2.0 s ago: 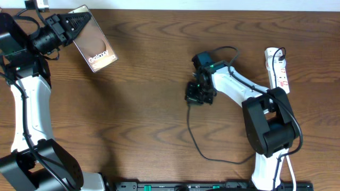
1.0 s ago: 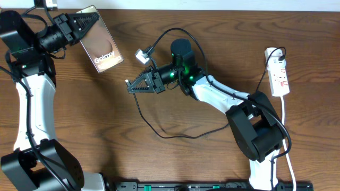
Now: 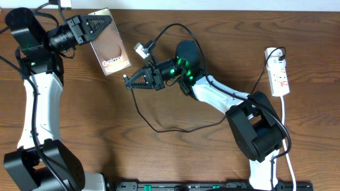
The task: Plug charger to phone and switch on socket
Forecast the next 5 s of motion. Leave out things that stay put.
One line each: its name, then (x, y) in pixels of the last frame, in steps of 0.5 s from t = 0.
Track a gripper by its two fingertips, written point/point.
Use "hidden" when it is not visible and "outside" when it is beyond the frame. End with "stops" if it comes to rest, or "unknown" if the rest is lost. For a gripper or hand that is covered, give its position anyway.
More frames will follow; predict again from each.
robot's left gripper: (110, 19)/(110, 18) (113, 19)/(113, 19) (113, 19)/(113, 19) (113, 19)/(113, 19) (115, 19)/(115, 19) stops

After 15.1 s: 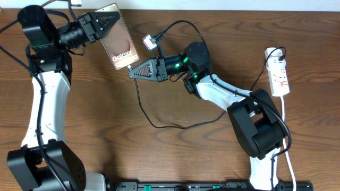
robot's left gripper: (120, 15)/(120, 15) (120, 16)/(120, 16) (121, 17)/(121, 17) (122, 17)/(122, 18) (121, 16)/(121, 17) (121, 12)/(122, 12) (111, 10)/(111, 10) (111, 12)/(112, 12) (115, 15)/(115, 15) (120, 15)/(120, 15) (120, 16)/(120, 15)
robot's right gripper: (130, 74)/(130, 74) (131, 75)/(131, 75) (131, 76)/(131, 76) (131, 71)/(131, 71) (131, 70)/(131, 70) (132, 70)/(132, 70) (133, 76)/(133, 76) (131, 81)/(131, 81) (130, 79)/(130, 79) stops

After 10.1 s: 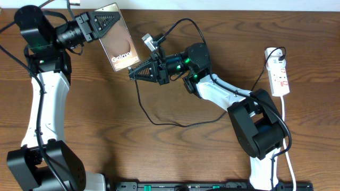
Galaxy smartphone: (117, 37) (117, 37) (117, 37) (118, 37) (119, 37) (120, 38) (120, 40) (111, 42) (98, 59) (101, 75) (105, 84)
black charging cable: (202, 123) (202, 123) (202, 123) (202, 122) (202, 122) (203, 121) (203, 121) (200, 121) (194, 123) (194, 135) (195, 141)
robot's left gripper: (120, 15)/(120, 15) (120, 15)/(120, 15) (120, 15)/(120, 15) (123, 16)/(123, 16) (123, 16)/(123, 16) (122, 16)/(123, 16) (127, 19)/(127, 19) (108, 17)/(108, 17) (96, 45)/(97, 44) (102, 63)/(102, 62) (102, 72)/(102, 72)
robot's right gripper: (131, 76)/(131, 76) (131, 75)/(131, 75) (130, 76)/(130, 76) (130, 75)/(130, 75) (130, 75)/(130, 75) (130, 74)/(130, 73) (130, 71)/(128, 61) (135, 67)/(133, 57) (143, 63)/(140, 53) (148, 60)/(146, 52) (148, 61)/(146, 53)

